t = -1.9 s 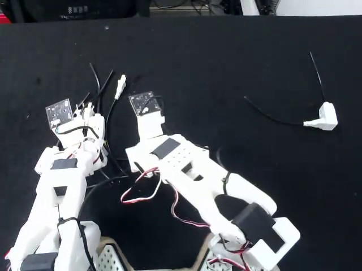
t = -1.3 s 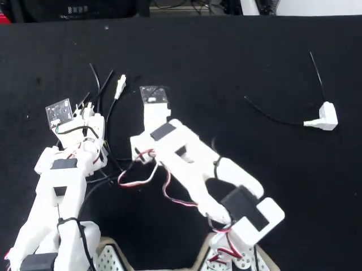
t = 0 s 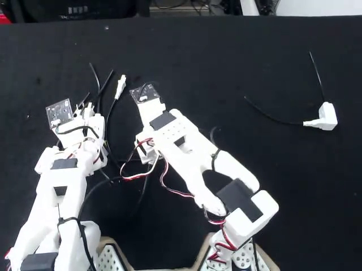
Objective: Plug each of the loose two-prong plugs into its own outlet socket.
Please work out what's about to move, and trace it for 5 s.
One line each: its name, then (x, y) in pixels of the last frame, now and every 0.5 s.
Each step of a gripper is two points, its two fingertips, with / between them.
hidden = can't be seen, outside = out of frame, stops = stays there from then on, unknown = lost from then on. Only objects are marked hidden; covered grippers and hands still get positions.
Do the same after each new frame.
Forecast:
right gripper: (150, 158)/(158, 154) (150, 158)/(158, 154) (149, 154)/(157, 151) (216, 125)/(222, 119) (235, 149)/(241, 143) (243, 158)/(249, 152) (240, 158)/(246, 152) (237, 159)/(243, 153) (239, 160)/(245, 154) (241, 161)/(247, 155) (225, 170)/(229, 162)

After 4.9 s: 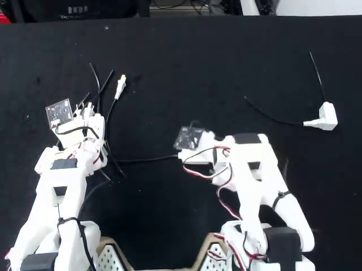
right gripper: (223, 171)/(227, 163) (234, 164)/(239, 158) (228, 167)/(234, 159) (227, 169)/(232, 162) (237, 162)/(242, 155) (245, 158)/(251, 151) (253, 157)/(259, 150) (244, 158)/(250, 151) (244, 155)/(250, 148) (245, 157)/(251, 150) (242, 159)/(248, 152)

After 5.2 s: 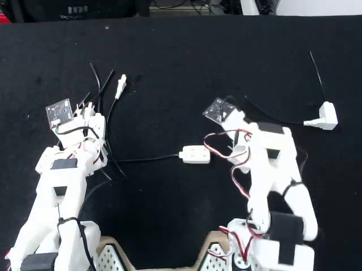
right gripper: (241, 160)/(247, 153) (235, 164)/(240, 157) (240, 163)/(245, 156) (248, 153)/(254, 147) (251, 148)/(257, 142) (253, 147)/(259, 140) (256, 147)/(262, 140) (263, 141)/(269, 135) (265, 139)/(271, 133) (256, 164)/(261, 158) (247, 175)/(253, 168)

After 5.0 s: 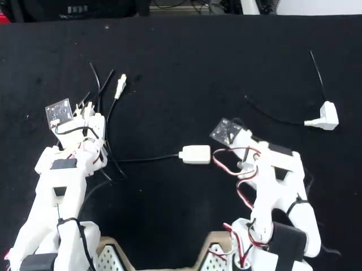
left gripper: (92, 139)/(105, 143) (91, 140)/(105, 143) (86, 143)/(102, 142) (87, 146)/(108, 142) (103, 148)/(125, 147) (111, 150)/(134, 151) (110, 148)/(134, 149) (110, 147)/(134, 148) (110, 147)/(134, 148) (109, 147)/(133, 147) (110, 151)/(132, 151)
right gripper: (247, 175)/(253, 168) (212, 170)/(217, 163) (148, 166)/(154, 159) (128, 167)/(133, 159) (127, 173)/(132, 165) (130, 179)/(135, 171) (135, 181)/(139, 173) (137, 179)/(142, 171) (140, 181)/(145, 173) (140, 181)/(145, 173) (146, 178)/(152, 169)

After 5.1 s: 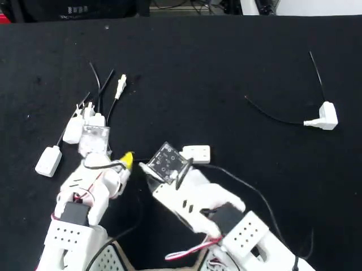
white two-prong plug with black cord: (147, 170) (176, 157) (205, 143) (205, 148) (214, 150) (207, 149) (208, 152) (209, 154) (209, 154) hidden hidden
left gripper: (110, 151)/(132, 152) (105, 151)/(128, 151) (101, 151)/(124, 150) stops
right gripper: (148, 177)/(154, 168) (174, 159)/(181, 154) (200, 142)/(209, 141) (199, 149)/(208, 147) (208, 149)/(217, 148) (201, 150)/(210, 148) (202, 152)/(211, 150) (204, 154)/(213, 152) (204, 155)/(213, 152) (202, 157)/(208, 152) (201, 159)/(203, 151)

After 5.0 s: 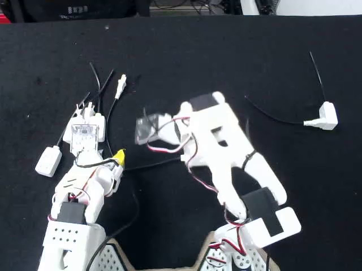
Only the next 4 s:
white outlet socket with black cord: (197, 157) hidden hidden hidden hidden hidden hidden (294, 109) hidden
right gripper: (201, 159)/(203, 151) (206, 165)/(207, 156) (256, 133)/(261, 130) (296, 109)/(305, 110) (298, 113)/(307, 114) (303, 111)/(312, 113) (316, 91)/(330, 95) (330, 72)/(348, 76) (269, 86)/(288, 86)

